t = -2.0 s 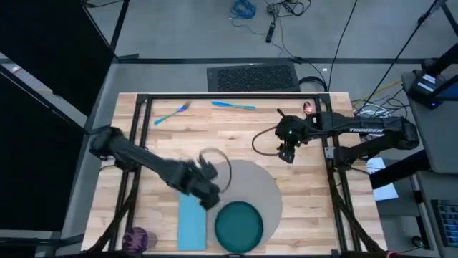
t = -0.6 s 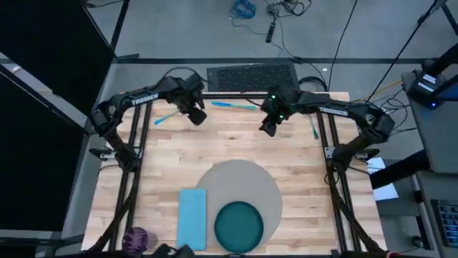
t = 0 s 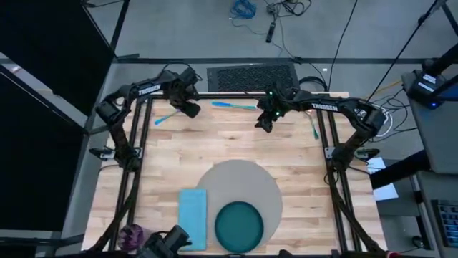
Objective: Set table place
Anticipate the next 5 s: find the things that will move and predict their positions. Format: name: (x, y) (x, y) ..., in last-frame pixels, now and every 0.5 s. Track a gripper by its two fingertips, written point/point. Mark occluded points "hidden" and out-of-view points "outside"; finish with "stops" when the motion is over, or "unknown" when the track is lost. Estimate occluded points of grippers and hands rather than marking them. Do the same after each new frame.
iridescent blue fork: (172, 113) (172, 113) (172, 113) (172, 113) (172, 113) (172, 113) (172, 113) (172, 113) (172, 111) (178, 105) (192, 105)
left gripper: (178, 103)/(185, 110) (172, 105)/(178, 112) (173, 105)/(178, 111) (173, 105)/(178, 111) (174, 105)/(179, 111) (175, 106)/(180, 111) (176, 106)/(180, 111) (178, 105)/(180, 109) (179, 104)/(181, 107) (185, 104)/(186, 107) (198, 104)/(198, 107)

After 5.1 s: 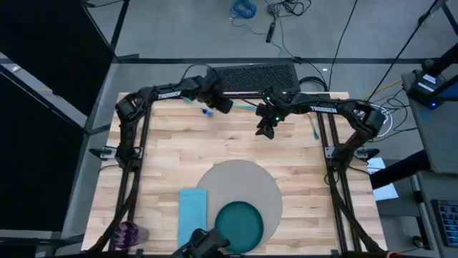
iridescent blue fork: (195, 105) (195, 107) (196, 108) (196, 108) (197, 108) (199, 109) (202, 109) (202, 145) (202, 181) (201, 212) (195, 223)
left gripper: (200, 104)/(200, 107) (201, 107)/(200, 110) (201, 108)/(200, 111) (201, 108)/(200, 111) (202, 108)/(200, 111) (205, 107)/(205, 110) (208, 105)/(209, 108) (206, 138)/(208, 140) (205, 171)/(207, 173) (202, 200)/(205, 201) (195, 211)/(198, 212)
right gripper: (257, 110)/(255, 134) (258, 110)/(256, 135) (257, 111)/(256, 136) (257, 111)/(255, 136) (256, 112)/(256, 137) (257, 112)/(257, 137) (258, 112)/(258, 137) (268, 114)/(267, 147) (277, 116)/(276, 157) (285, 121)/(284, 168) (287, 137)/(292, 183)

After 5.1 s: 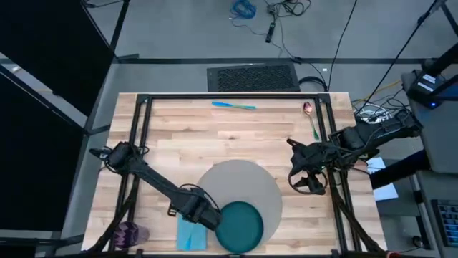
left gripper: (194, 214)/(197, 214) (191, 210)/(194, 211) (192, 209)/(196, 210) (192, 195)/(199, 197) (195, 164)/(204, 169) (202, 157)/(211, 164) (204, 164)/(211, 170) (201, 168)/(209, 174) (199, 168)/(207, 173) (205, 165)/(212, 171) (204, 146)/(211, 153)
right gripper: (288, 140)/(294, 186) (288, 143)/(294, 188) (288, 143)/(294, 188) (288, 143)/(294, 188) (288, 143)/(294, 188) (288, 135)/(288, 178) (288, 129)/(284, 171) (288, 129)/(283, 171) (288, 129)/(283, 171) (288, 129)/(283, 171) (279, 124)/(276, 166)

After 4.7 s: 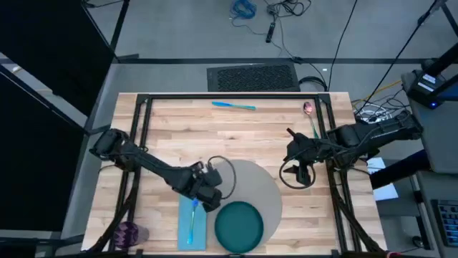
iridescent blue knife: (233, 105) (233, 105) (233, 105) (233, 105) (233, 105) (233, 105) (233, 105) (234, 105) (239, 107) (245, 114) (246, 120)
left gripper: (209, 163)/(216, 170) (200, 135)/(208, 142) (203, 125)/(210, 133) (208, 119)/(214, 129) (211, 120)/(216, 129) (213, 123)/(217, 130) (213, 124)/(217, 130) (214, 126)/(217, 131) (214, 127)/(217, 132) (213, 123)/(215, 128) (210, 117)/(212, 122)
right gripper: (288, 129)/(283, 171) (273, 121)/(271, 163) (261, 111)/(260, 141) (250, 101)/(248, 115) (248, 99)/(246, 109) (248, 101)/(247, 110) (247, 103)/(246, 109) (246, 105)/(245, 108) (250, 109)/(249, 111) (255, 116)/(253, 120) (261, 120)/(258, 126)

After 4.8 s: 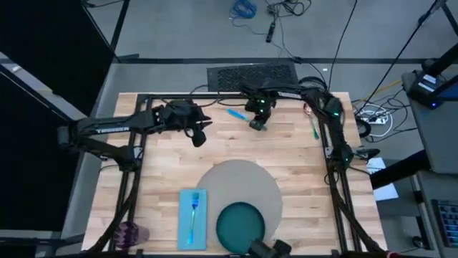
iridescent blue knife: (246, 120) (246, 120) (246, 120) (246, 120) (246, 118) (246, 119) (247, 119) (251, 123) (256, 130) (266, 144) (274, 161)
left gripper: (211, 118)/(213, 123) (209, 116)/(211, 120) (209, 115)/(210, 120) (210, 117)/(211, 121) (210, 118)/(211, 122) (210, 120)/(211, 125) (209, 121)/(211, 125) (208, 121)/(209, 125) (206, 121)/(208, 125) (204, 121)/(205, 125) (202, 122)/(203, 126)
right gripper: (258, 121)/(255, 126) (267, 119)/(263, 127) (259, 119)/(255, 126) (256, 120)/(253, 128) (254, 119)/(251, 125) (255, 121)/(253, 125) (256, 121)/(254, 124) (259, 126)/(257, 129) (263, 134)/(261, 136) (271, 147)/(269, 149) (278, 164)/(275, 166)

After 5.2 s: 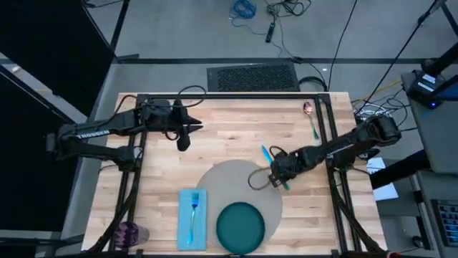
iridescent blue knife: (275, 168) (278, 181) (282, 195) (284, 204) (284, 206) (287, 210) stops
left gripper: (202, 123)/(203, 127) (201, 123)/(202, 127) (201, 123)/(202, 128) (200, 124)/(201, 129) (199, 125)/(200, 130) (199, 125)/(200, 130) (199, 125)/(200, 130) (202, 127)/(203, 132) (207, 130)/(207, 135) (212, 133)/(212, 138) (215, 137)/(215, 142)
right gripper: (279, 171)/(276, 173) (282, 185)/(279, 186) (285, 199)/(282, 200) (285, 208)/(283, 208) (286, 210)/(283, 210) (289, 215)/(286, 215) (292, 216)/(287, 218) (298, 193)/(291, 195) (306, 155)/(298, 157) (314, 116)/(306, 118) (311, 115)/(302, 118)

